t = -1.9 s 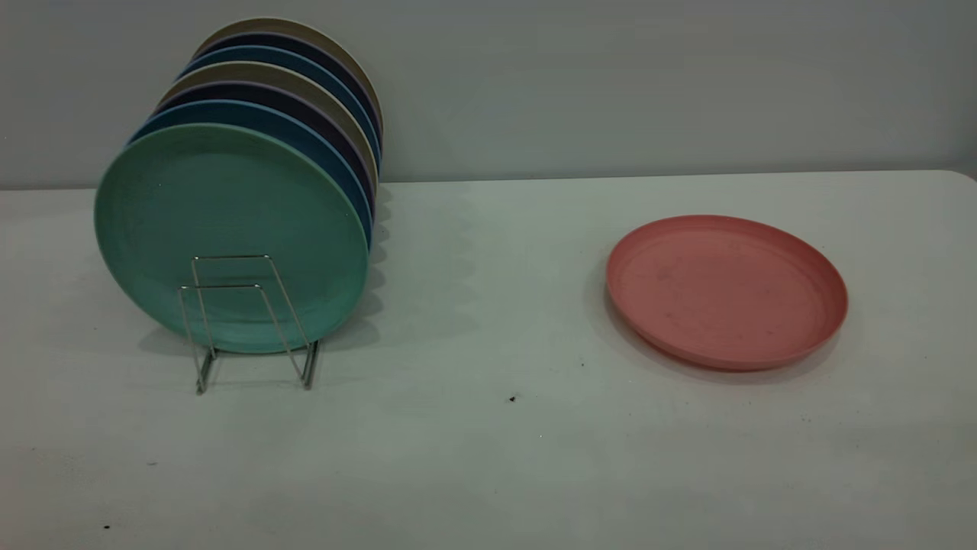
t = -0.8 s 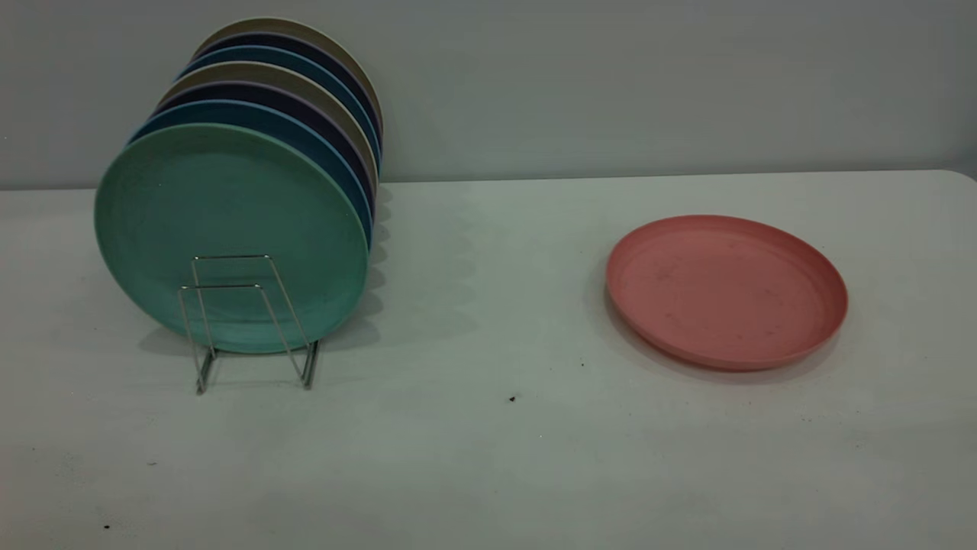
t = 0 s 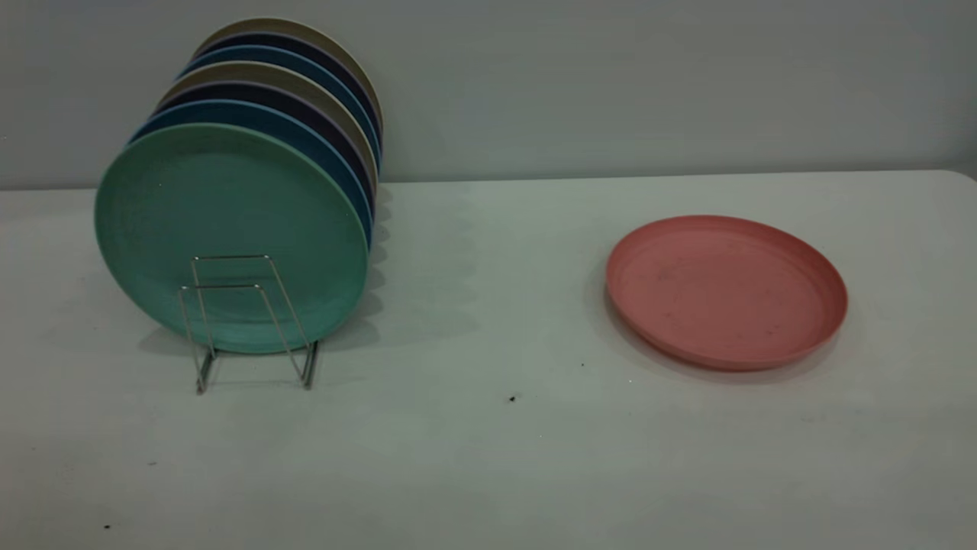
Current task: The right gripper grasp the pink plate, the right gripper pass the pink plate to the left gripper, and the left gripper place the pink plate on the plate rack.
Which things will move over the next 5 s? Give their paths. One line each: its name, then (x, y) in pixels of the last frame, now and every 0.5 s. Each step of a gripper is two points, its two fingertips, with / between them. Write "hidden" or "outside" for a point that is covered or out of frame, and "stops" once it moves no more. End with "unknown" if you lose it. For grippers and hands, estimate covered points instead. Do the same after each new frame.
pink plate: (727, 292) (727, 292) (727, 292) (727, 292) (727, 292) (722, 291) (691, 288) (635, 291) (588, 281) (542, 271) (523, 271)
robot's left gripper: outside outside outside (180, 109)/(224, 90) (343, 219)/(391, 208) (390, 241)/(441, 234) (388, 235)/(439, 229) (381, 217)/(434, 209) (387, 224)/(437, 210) (414, 227)/(427, 224) (408, 214)/(411, 214)
robot's right gripper: outside outside (975, 202)/outside (857, 255)/(915, 264) (858, 242)/(897, 271) (822, 300)/(856, 331) (792, 321)/(795, 324) (727, 307)/(728, 308) (652, 289)/(652, 289) (638, 285)/(638, 286) (642, 177)/(658, 196)

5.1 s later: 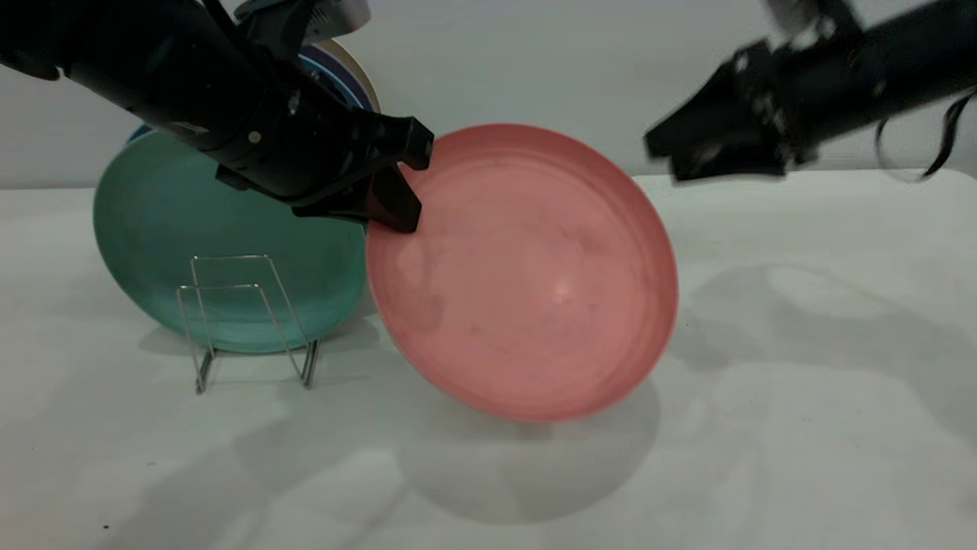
pink plate: (522, 272) (404, 200) (223, 76) (155, 106) (148, 141) (133, 129) (145, 136) (168, 126) (171, 153) (173, 181) (182, 209)
robot's left gripper: (408, 214)/(411, 214) (343, 54)/(345, 56) outside outside (129, 5)/(129, 9) outside (132, 0)/(131, 5) outside (152, 27)/(151, 32) (160, 44)/(159, 52) (182, 72)/(178, 102)
robot's right gripper: (655, 145)/(676, 168) outside outside outside outside outside outside stops

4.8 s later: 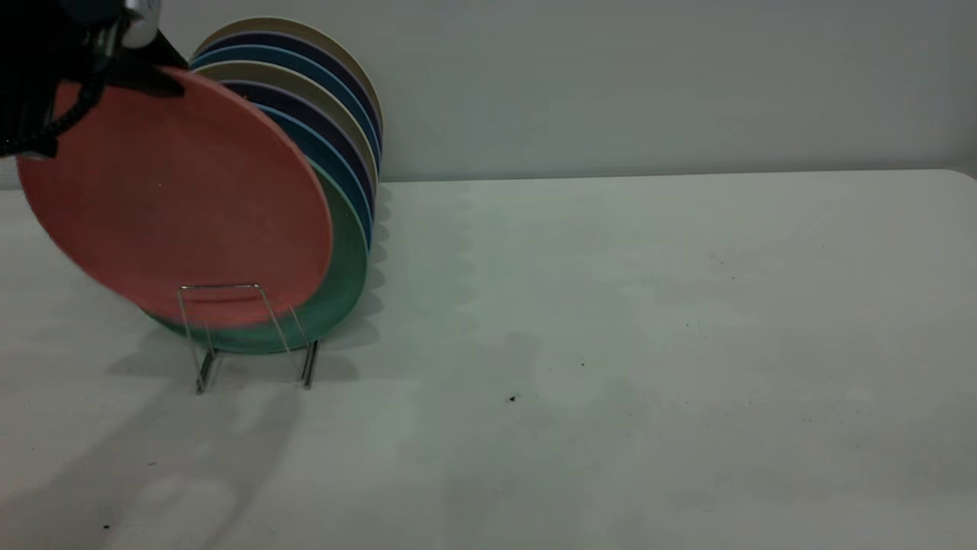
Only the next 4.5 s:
pink plate: (174, 197) (193, 226) (212, 254) (220, 266) stops
robot's left gripper: (176, 68)/(174, 85) (176, 48)/(173, 91) outside outside outside outside outside outside outside outside

